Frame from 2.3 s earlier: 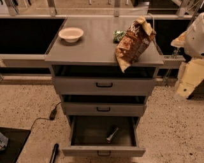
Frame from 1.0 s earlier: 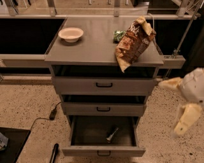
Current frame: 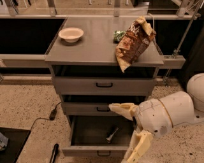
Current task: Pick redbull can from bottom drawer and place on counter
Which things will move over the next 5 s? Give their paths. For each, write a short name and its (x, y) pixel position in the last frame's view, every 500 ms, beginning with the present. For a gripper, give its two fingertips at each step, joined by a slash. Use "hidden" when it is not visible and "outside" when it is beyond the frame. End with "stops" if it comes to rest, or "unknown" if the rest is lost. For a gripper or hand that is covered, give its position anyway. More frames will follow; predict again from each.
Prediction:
robot gripper: (109, 106)/(126, 162) (104, 105)/(117, 159) (88, 100)/(88, 147) (89, 100)/(85, 146) (89, 101)/(82, 144) (96, 104)/(88, 146) (105, 107)/(99, 148) (108, 108)/(103, 150) (116, 111)/(114, 152) (124, 113)/(126, 151) (127, 112)/(131, 146)

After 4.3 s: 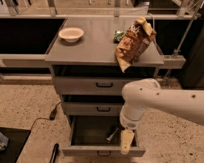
robot gripper: (123, 113)/(124, 153) (126, 113)/(129, 148) (127, 113)/(131, 147) (129, 118)/(135, 154) (126, 122)/(132, 157) (122, 124)/(124, 159) (117, 127)/(117, 161) (115, 129)/(114, 162) (120, 131)/(120, 162) (126, 134)/(127, 162) (128, 135)/(130, 162)

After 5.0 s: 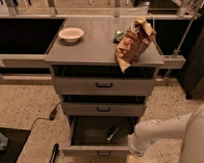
robot gripper: (128, 135)/(130, 162) (131, 133)/(129, 162) (127, 127)/(126, 158) (124, 121)/(122, 152) (122, 119)/(118, 148) (122, 118)/(117, 147) (118, 119)/(112, 148) (114, 120)/(106, 148) (112, 117)/(102, 143) (111, 118)/(101, 144) (110, 120)/(100, 144)

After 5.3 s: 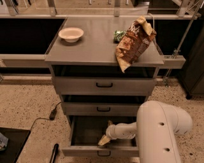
slim silver Red Bull can: (112, 134) (112, 135) (112, 136) (112, 137) (112, 137) (112, 137) (112, 138) (111, 138) (111, 139) (111, 140) (114, 136)
robot gripper: (109, 121)/(99, 145) (110, 123)/(99, 145) (111, 124)/(99, 146) (113, 126)/(100, 146) (117, 127)/(104, 145) (119, 128)/(106, 145) (117, 129)/(104, 146) (115, 130)/(104, 144) (115, 130)/(104, 143) (111, 133)/(107, 139) (111, 130)/(111, 131)

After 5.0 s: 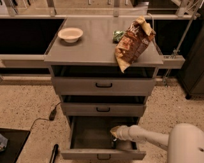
slim silver Red Bull can: (114, 136) (117, 133) (119, 129) (119, 126) (118, 124) (118, 112) (117, 94) (116, 88) (113, 71) (109, 49) (104, 28)
robot gripper: (111, 130)/(111, 131) (114, 125)/(113, 127) (116, 121)/(115, 124) (117, 119)/(116, 121) (116, 117)/(115, 119) (116, 105)/(115, 108) (116, 87)/(113, 91) (115, 81)/(113, 85) (112, 62)/(110, 67) (106, 39)/(105, 44) (100, 16)/(99, 20)

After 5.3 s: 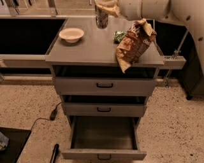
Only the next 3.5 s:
slim silver Red Bull can: (101, 14) (95, 19) (83, 25) (83, 30) (84, 34) (84, 36) stops
robot gripper: (96, 0)/(96, 5) (90, 6)/(91, 11) (77, 13)/(78, 18) (78, 16)/(79, 21) (78, 20)/(79, 25) (78, 22)/(79, 27) stops

